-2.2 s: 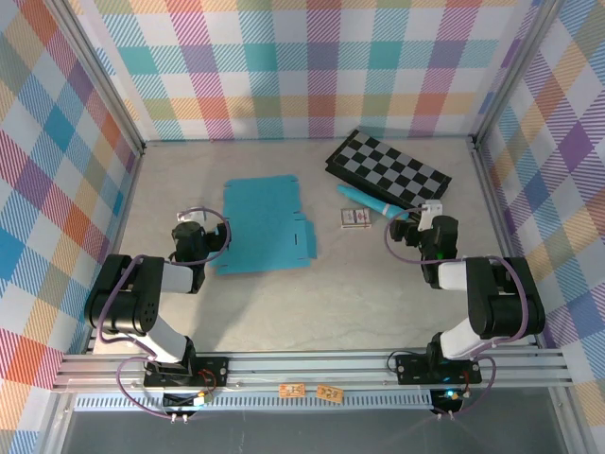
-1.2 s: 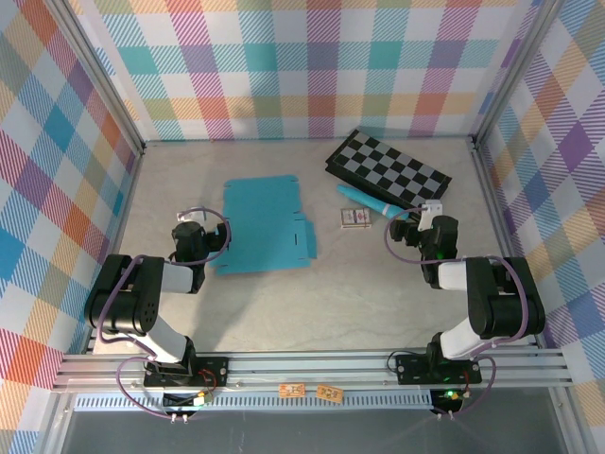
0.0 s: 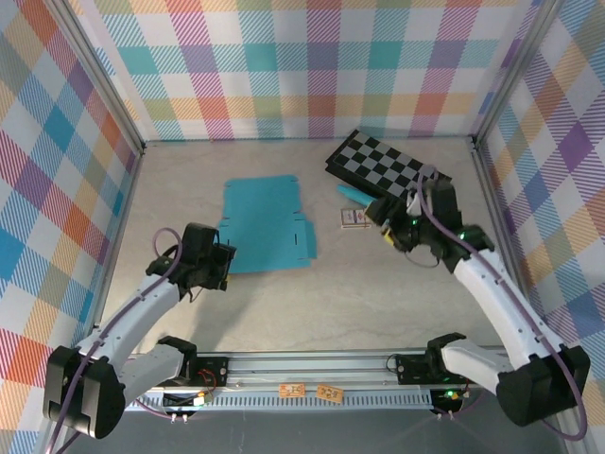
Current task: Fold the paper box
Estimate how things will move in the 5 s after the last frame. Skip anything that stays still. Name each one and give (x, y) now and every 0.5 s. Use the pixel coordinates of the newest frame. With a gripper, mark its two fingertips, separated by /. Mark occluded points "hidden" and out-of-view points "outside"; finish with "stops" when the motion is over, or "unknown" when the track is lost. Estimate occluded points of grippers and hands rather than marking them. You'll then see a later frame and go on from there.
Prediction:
teal and white paper box: (263, 226) (265, 219) (267, 213) (268, 207) (267, 202) (266, 198) (266, 194) (266, 191) (283, 163) (298, 157) (303, 176)
robot's left gripper: (228, 275)/(233, 256) (236, 274)/(236, 262) (238, 274)/(237, 263) (243, 235)/(243, 235) (236, 218)/(236, 218) (238, 219)/(238, 219) (239, 217)/(239, 217) (241, 216)/(240, 214) (201, 171)/(213, 155) (234, 176)/(259, 189) (272, 166)/(287, 185)
robot's right gripper: (368, 213)/(382, 229) (359, 226)/(367, 245) (358, 225)/(365, 244) (353, 228)/(361, 247) (314, 205)/(323, 222) (280, 198)/(286, 212) (278, 205)/(283, 217) (276, 206)/(276, 206) (317, 154)/(317, 155) (339, 165)/(339, 165) (346, 167)/(346, 168)

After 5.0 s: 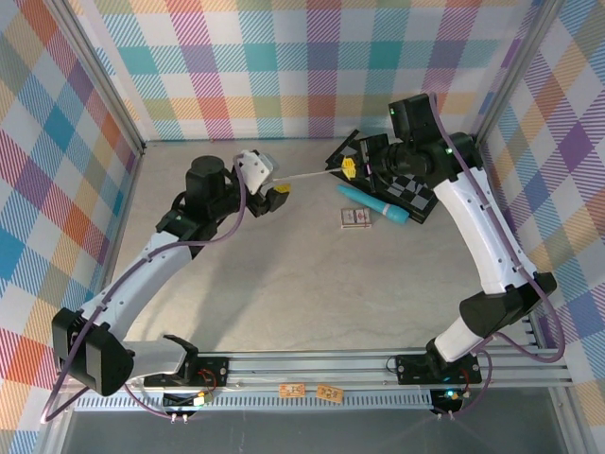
teal and white paper box: (303, 176) (314, 179) (320, 187) (317, 216) (314, 244) (312, 255) (312, 256) (317, 262) (316, 258) (312, 251) (309, 245)
robot's left gripper: (272, 166)/(287, 185) (289, 179)/(290, 180) (279, 193)/(279, 193) (272, 235)/(272, 235) (274, 233)/(275, 233) (274, 235)/(275, 236) (273, 236)/(273, 237) (267, 237)/(271, 239) (240, 198)/(254, 193) (254, 192)/(261, 180) (259, 187)/(265, 175)
robot's right gripper: (346, 167)/(346, 168) (350, 145)/(354, 170) (365, 129)/(372, 160) (321, 181)/(330, 204) (310, 185)/(319, 209) (304, 194)/(310, 208) (304, 206)/(305, 208) (303, 209)/(303, 210) (309, 207)/(309, 208) (311, 194)/(311, 195) (313, 189)/(313, 189)

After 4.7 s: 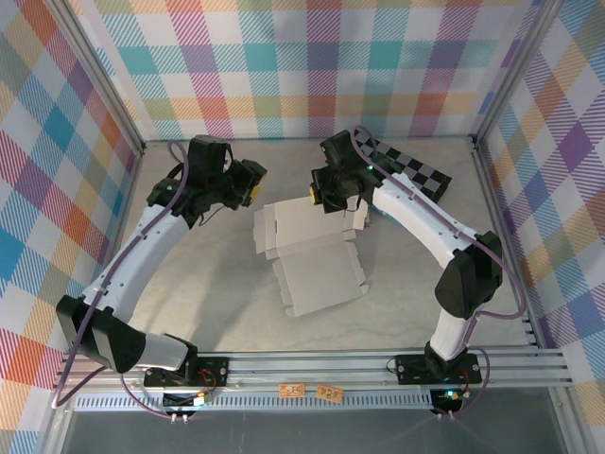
teal and white paper box: (312, 250) (308, 243) (311, 236) (307, 230) stops
robot's left gripper: (259, 188)/(265, 176) (263, 190)/(270, 178) (270, 191)/(277, 180) (280, 188)/(286, 177) (279, 159)/(284, 148) (265, 175)/(272, 165) (272, 187)/(279, 177) (274, 181)/(280, 169) (258, 180)/(263, 167) (264, 186)/(270, 173) (271, 190)/(277, 177)
robot's right gripper: (314, 196)/(314, 196) (313, 186)/(313, 186) (315, 182)/(315, 182) (314, 176)/(314, 176) stops

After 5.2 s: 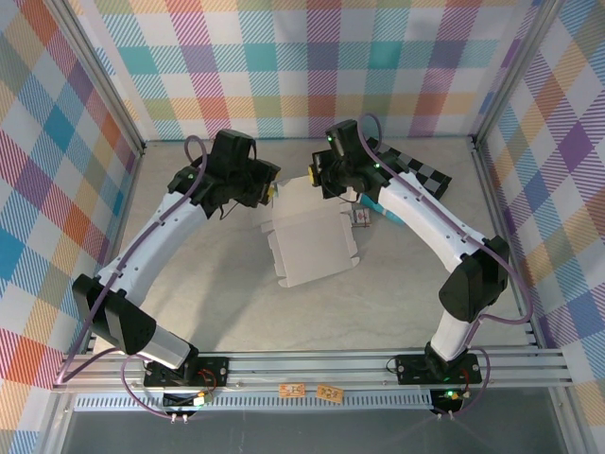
teal and white paper box: (306, 227) (305, 230) (308, 230) (316, 225) (324, 219) (326, 220) (328, 221) (328, 220) (329, 221) (332, 221) (331, 226)
robot's left gripper: (274, 189)/(278, 176) (276, 187)/(277, 182) (274, 186)/(276, 172) (226, 191)/(226, 191) (269, 211)/(269, 211) (279, 212)/(280, 209) (282, 218)/(285, 213) (283, 218)/(285, 212) (287, 220)/(288, 214) (292, 222)/(299, 217) (289, 224)/(296, 222)
robot's right gripper: (311, 174)/(311, 175) (309, 178)/(309, 178) (309, 180)/(309, 180) (333, 173)/(333, 173) (343, 171)/(343, 172) (345, 171)/(345, 172) (347, 170)/(347, 170) (348, 170)/(348, 170) (349, 172)/(349, 173) (347, 171)/(347, 172) (343, 176)/(342, 177)

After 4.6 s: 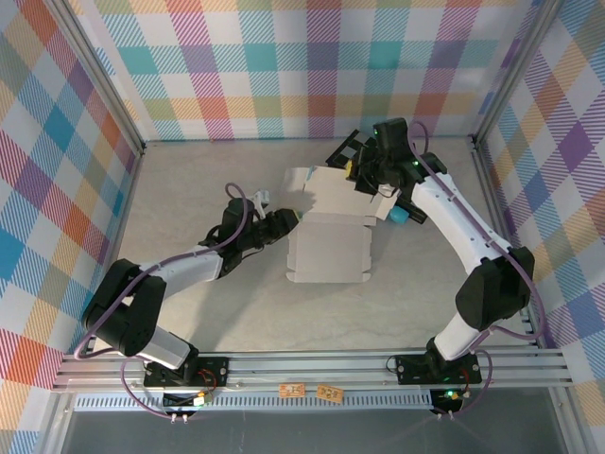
teal and white paper box: (332, 221) (331, 227) (330, 233) (329, 241) (326, 249) (309, 249) (308, 248) (315, 244) (304, 229) stops
robot's left gripper: (292, 222)/(299, 218) (288, 225)/(296, 223) (282, 236)/(294, 236) (279, 231)/(292, 232) (249, 230)/(253, 229) (238, 245)/(244, 244) (228, 246)/(234, 245) (232, 256)/(238, 255) (227, 251)/(234, 250) (218, 251)/(226, 249) (236, 248)/(244, 247)
robot's right gripper: (347, 171)/(347, 172) (342, 176)/(342, 177) (337, 183)/(337, 184) (338, 191)/(338, 191) (325, 204)/(325, 205) (293, 200)/(293, 200) (284, 207)/(284, 207) (294, 218)/(294, 218) (279, 181)/(279, 181) (289, 205)/(289, 205) (286, 201)/(286, 201)

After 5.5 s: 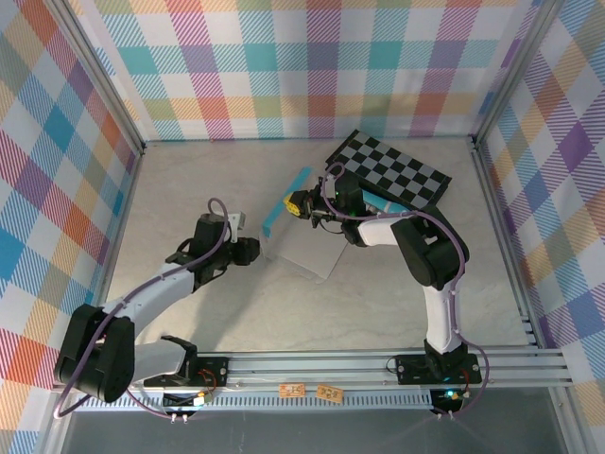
teal and white paper box: (308, 226) (314, 222) (315, 223) (315, 224) (317, 224) (318, 223) (319, 223) (320, 222) (320, 224) (320, 224) (315, 227)
robot's left gripper: (249, 246)/(258, 246) (256, 243)/(268, 243) (265, 243)/(277, 244) (267, 239)/(280, 240) (269, 234)/(282, 234) (270, 231)/(280, 231) (271, 228)/(275, 227) (271, 223)/(279, 222) (273, 218)/(277, 217) stops
robot's right gripper: (286, 200)/(286, 201) (288, 198)/(288, 198) (288, 197)/(288, 198) (290, 198)/(290, 198) (292, 198)/(292, 198) (293, 197)/(293, 197) (293, 196)/(293, 196) (296, 193)/(296, 193) (299, 192)/(299, 192) (300, 192)/(300, 192) (298, 180)/(303, 201)

